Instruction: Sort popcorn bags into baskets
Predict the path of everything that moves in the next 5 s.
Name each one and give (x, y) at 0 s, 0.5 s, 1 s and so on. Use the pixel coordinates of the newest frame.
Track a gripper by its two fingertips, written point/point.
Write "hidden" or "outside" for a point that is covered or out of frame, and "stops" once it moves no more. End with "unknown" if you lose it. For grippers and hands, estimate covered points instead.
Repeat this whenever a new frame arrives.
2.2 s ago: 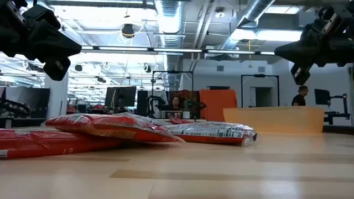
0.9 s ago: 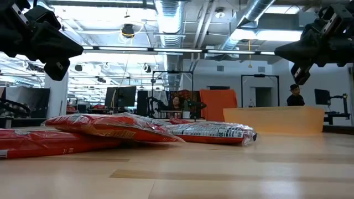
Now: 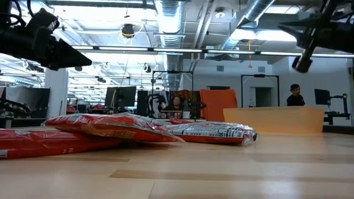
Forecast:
red popcorn bag: (206, 133) (206, 133) (206, 133) (206, 133) (205, 133) (204, 128) (210, 99) (235, 61) (266, 71) (265, 87) (261, 106)
robot's left gripper: (91, 61)/(91, 61) (92, 49)/(92, 49) (92, 49)/(93, 48) (93, 25)/(89, 3) (93, 28)/(89, 4) (93, 35)/(90, 11) (92, 37)/(91, 15) (92, 40)/(92, 18) (91, 45)/(92, 24) stops
robot's right gripper: (278, 24)/(277, 28) outside/(270, 5) (242, 23)/(241, 45) (237, 93)/(241, 108) (214, 130)/(221, 135) (226, 137)/(228, 138) (223, 87)/(223, 88) (248, 62)/(249, 62) (270, 70)/(272, 70) (272, 83)/(274, 83) (268, 101)/(271, 101)

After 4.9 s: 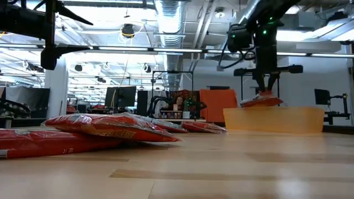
red popcorn bag: (262, 102) (258, 121) stops
red popcorn bag: (202, 128) (202, 128) (202, 128) (202, 128) (202, 128) (219, 112) (237, 95) (257, 84) (290, 94) (291, 114) (288, 125)
robot's left gripper: (91, 45)/(92, 24) (91, 45)/(92, 24) (90, 48)/(93, 27) (90, 52)/(93, 31) (89, 53)/(92, 33) (89, 56)/(92, 36) stops
robot's right gripper: (267, 98)/(269, 98) (260, 106)/(268, 105) (267, 105)/(278, 104) (228, 89)/(235, 91) (204, 111)/(224, 117) (208, 135)/(220, 138) (212, 101)/(212, 101) (277, 78)/(279, 78) (304, 89)/(308, 89) (301, 97)/(307, 97) (254, 88)/(267, 92)

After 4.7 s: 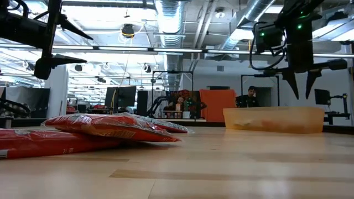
red popcorn bag: (156, 124) (156, 124) (156, 124) (159, 124) (162, 122) (174, 97) (207, 77) (248, 93) (267, 99) (265, 114) (267, 114)
robot's left gripper: (88, 57)/(92, 37) (89, 56)/(92, 36) (88, 61)/(92, 40) (87, 62)/(92, 42) (86, 65)/(91, 45) (86, 65)/(91, 45) (86, 65)/(91, 46) (86, 66)/(91, 46) stops
robot's right gripper: (299, 98)/(309, 98) (216, 70)/(226, 78) (174, 90)/(178, 90) (160, 129)/(165, 121) (173, 130)/(174, 128) (169, 84)/(169, 84) (201, 51)/(202, 51) (241, 72)/(241, 73) (254, 87)/(255, 87) (248, 96)/(254, 98) (257, 89)/(267, 92)

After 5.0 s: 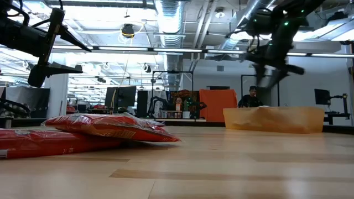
red popcorn bag: (267, 114) (267, 114) (266, 114) (263, 114) (261, 113) (260, 115) stops
robot's left gripper: (85, 68)/(91, 49) (85, 68)/(91, 49) (85, 68)/(91, 49) (84, 69)/(91, 50) (84, 69)/(90, 50) (84, 69)/(90, 50) (84, 69)/(90, 50) (84, 71)/(90, 52) (67, 109)/(82, 93) (71, 119)/(87, 106) (82, 124)/(98, 112)
robot's right gripper: (257, 89)/(267, 92) (280, 95)/(281, 95) (281, 104)/(281, 104) (264, 108)/(264, 108) (240, 89)/(242, 89) (255, 98)/(255, 98) (249, 112)/(251, 111) (217, 80)/(218, 81) (209, 72)/(215, 77) stops

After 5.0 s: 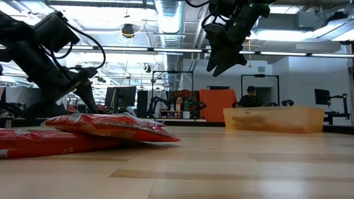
red popcorn bag: hidden hidden (131, 96) (141, 77) (150, 59) (153, 57) (155, 58) (192, 63) (240, 79) (282, 96) (294, 105)
robot's left gripper: (82, 124)/(98, 112) (90, 134)/(103, 124) (107, 120)/(107, 120) (135, 73)/(135, 73) (142, 60)/(142, 60) (142, 59)/(142, 59) (141, 61)/(144, 55) (139, 67)/(147, 48) stops
robot's right gripper: (208, 70)/(214, 76) (208, 69)/(214, 74) (206, 67)/(213, 73) (186, 48)/(197, 62) (166, 45)/(176, 61) (166, 52)/(170, 58) (169, 55)/(170, 55) (199, 63)/(199, 63) (266, 75)/(266, 75) (295, 86)/(295, 86) (301, 89)/(308, 91)

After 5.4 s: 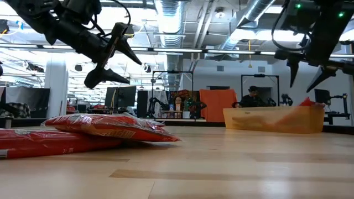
red popcorn bag: (299, 112) (299, 112) (299, 112) (294, 115) (294, 115) (294, 115) (293, 116) (289, 119) stops
robot's left gripper: (132, 81)/(141, 64) (131, 82)/(141, 65) (129, 85)/(139, 68) (129, 85)/(139, 69) (125, 89)/(136, 75) (125, 99)/(137, 85) (125, 98)/(137, 84) (125, 98)/(137, 84) (125, 95)/(136, 83) (133, 119)/(145, 111) (136, 118)/(147, 111)
robot's right gripper: (289, 86)/(307, 91) (301, 91)/(310, 92) (311, 98)/(315, 98) (310, 105)/(313, 105) (297, 94)/(302, 93) (309, 95)/(313, 94) (312, 105)/(316, 103) (305, 114)/(308, 112) (289, 104)/(293, 103) (280, 87)/(284, 87) (278, 87)/(282, 86)

